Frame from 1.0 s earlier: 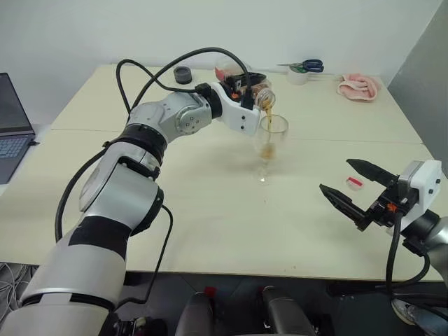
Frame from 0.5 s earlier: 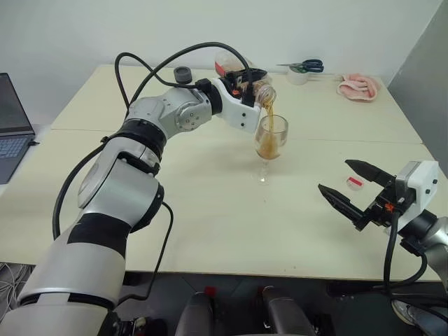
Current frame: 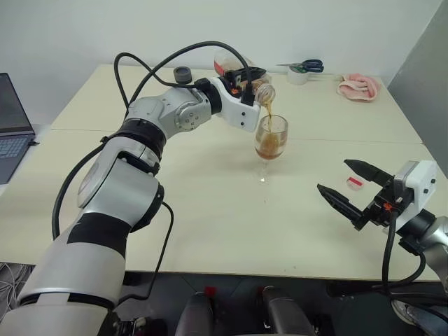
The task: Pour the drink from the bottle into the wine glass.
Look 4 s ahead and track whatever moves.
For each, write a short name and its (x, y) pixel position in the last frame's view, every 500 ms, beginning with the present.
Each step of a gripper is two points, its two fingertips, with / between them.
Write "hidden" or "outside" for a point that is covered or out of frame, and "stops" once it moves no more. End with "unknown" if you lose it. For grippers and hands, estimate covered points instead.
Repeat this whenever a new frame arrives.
clear plastic drink bottle: (242, 75) (242, 73) (240, 77) (237, 83) (178, 107) (155, 141) (154, 141) (153, 142) (150, 143)
left gripper: (266, 71)/(251, 91) (267, 69)/(251, 89) (265, 66)/(247, 85) (260, 61)/(239, 78) (190, 96)/(163, 97) (163, 125)/(137, 129) (163, 133)/(130, 128) (170, 141)/(146, 124) (187, 143)/(171, 118)
right gripper: (317, 184)/(344, 160) (316, 182)/(342, 159) (312, 171)/(339, 146) (307, 153)/(336, 125) (227, 115)/(252, 85) (209, 151)/(227, 123) (221, 152)/(238, 121) (273, 153)/(286, 123) (324, 157)/(336, 132)

